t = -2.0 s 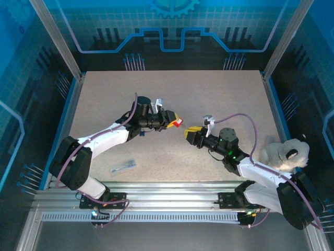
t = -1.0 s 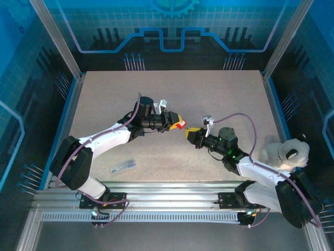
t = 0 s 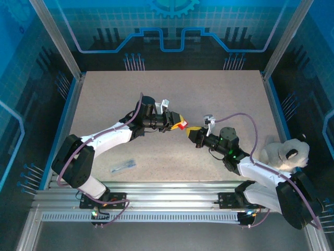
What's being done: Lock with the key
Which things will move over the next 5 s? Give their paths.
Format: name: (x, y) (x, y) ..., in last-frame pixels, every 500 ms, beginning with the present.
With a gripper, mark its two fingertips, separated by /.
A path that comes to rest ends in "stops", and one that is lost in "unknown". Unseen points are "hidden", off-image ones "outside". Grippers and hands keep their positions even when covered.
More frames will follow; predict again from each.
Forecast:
robot's left gripper: (182, 123)/(183, 121) (182, 123)/(184, 121) (182, 123)/(184, 121) (182, 123)/(184, 121) (183, 123)/(184, 122) (183, 123)/(184, 122) (183, 124)/(184, 122) (182, 124)/(184, 123) (181, 121)/(182, 119) (177, 113)/(178, 112) (180, 120)/(181, 118)
robot's right gripper: (187, 129)/(188, 129) (188, 129)/(188, 129) (189, 129)/(189, 129) (189, 129)/(189, 129) (191, 126)/(194, 126) (191, 126)/(193, 126) (189, 127)/(191, 127) (187, 128)/(189, 128) (188, 127)/(192, 126) (191, 125)/(195, 126) (194, 123)/(197, 126)

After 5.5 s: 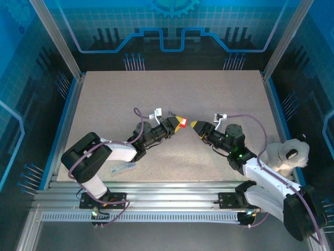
robot's right gripper: (192, 124)/(194, 128) (190, 124)/(193, 128) (189, 124)/(192, 129) (188, 125)/(190, 129) (187, 125)/(188, 127) (187, 125)/(188, 126) (187, 125)/(188, 126) (189, 124)/(189, 126) (187, 127)/(187, 129) stops

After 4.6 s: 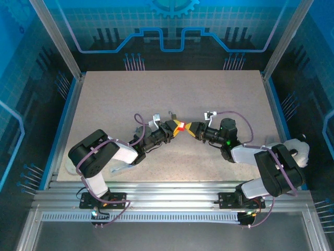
red padlock: (179, 126) (179, 126) (178, 125) (177, 126) (174, 125) (171, 123) (168, 121) (161, 117) (168, 120) (183, 128) (193, 133)
silver key: (185, 126) (184, 126) (184, 125) (183, 127) (182, 128) (182, 129) (184, 130) (191, 129) (200, 130) (211, 131) (218, 132)
robot's left gripper: (180, 125)/(180, 123) (180, 125)/(180, 123) (179, 125)/(179, 123) (177, 125)/(178, 123) (176, 125)/(176, 124) (175, 125)/(175, 123) (162, 115)/(162, 113) (156, 112)/(156, 110) (167, 116)/(169, 115) (188, 129)/(190, 129) (194, 132)/(196, 132)
robot's right gripper: (186, 126)/(186, 127) (186, 126)/(186, 127) (186, 126)/(186, 126) (185, 127)/(185, 127) (185, 130)/(185, 130) (186, 129)/(186, 129) (187, 132)/(187, 132) (192, 132)/(192, 132) (206, 128)/(206, 128) (220, 130)/(220, 130) (221, 133)/(221, 133)

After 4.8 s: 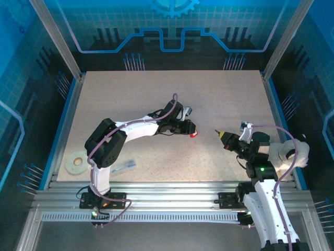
red padlock: (193, 132) (194, 134) (195, 135) (197, 136) (199, 136) stops
silver key: (218, 132) (218, 132) (217, 133) (217, 133) (217, 133) (217, 133) (217, 134) (215, 136) (214, 137) (211, 136) (208, 134)
robot's left gripper: (192, 131)/(195, 131) (194, 134)/(197, 134) (195, 135)/(197, 135) (194, 135)/(197, 135) (194, 133)/(199, 134) (191, 127)/(198, 128) (160, 116)/(176, 120) (137, 127)/(154, 129) (134, 128)/(152, 129) stops
robot's right gripper: (222, 133)/(222, 133) (221, 133)/(221, 133) (221, 133)/(221, 133) (221, 134)/(221, 134) (221, 134)/(221, 134) (221, 134)/(221, 134) (222, 134)/(222, 134) (217, 138)/(217, 138) (217, 137)/(217, 137) (212, 137)/(212, 137) (209, 133)/(210, 133)

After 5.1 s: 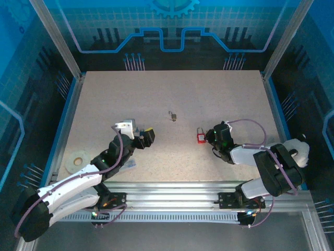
robot's right gripper: (209, 133)/(210, 133) (209, 134)/(211, 135) (206, 126)/(217, 132) (193, 123)/(211, 126) (178, 120)/(197, 119) (169, 119)/(187, 117) (171, 121)/(184, 119) (171, 119)/(180, 117) (172, 118)/(179, 116) stops

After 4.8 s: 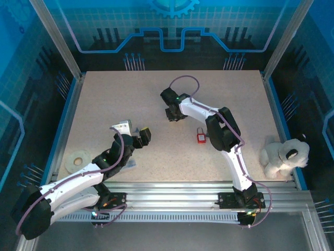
small brass padlock: (173, 116) (173, 116) (174, 118) (175, 122) (175, 124) (175, 125) (174, 128) (174, 129) (173, 130) stops
robot's left gripper: (128, 130)/(146, 128) (128, 131)/(146, 128) (128, 131)/(146, 128) (128, 131)/(146, 129) (129, 131)/(146, 129) (129, 132)/(147, 130) (133, 133)/(150, 131) (144, 131)/(160, 128) (156, 130)/(167, 126) (162, 129)/(169, 126) (165, 128)/(169, 126)
robot's right gripper: (173, 118)/(179, 116) (174, 118)/(178, 117) (174, 119)/(178, 118) (175, 123)/(178, 122) (177, 127)/(180, 127) (177, 129)/(180, 129) (176, 131)/(179, 130) (176, 133)/(178, 132) (174, 133)/(176, 133) stops

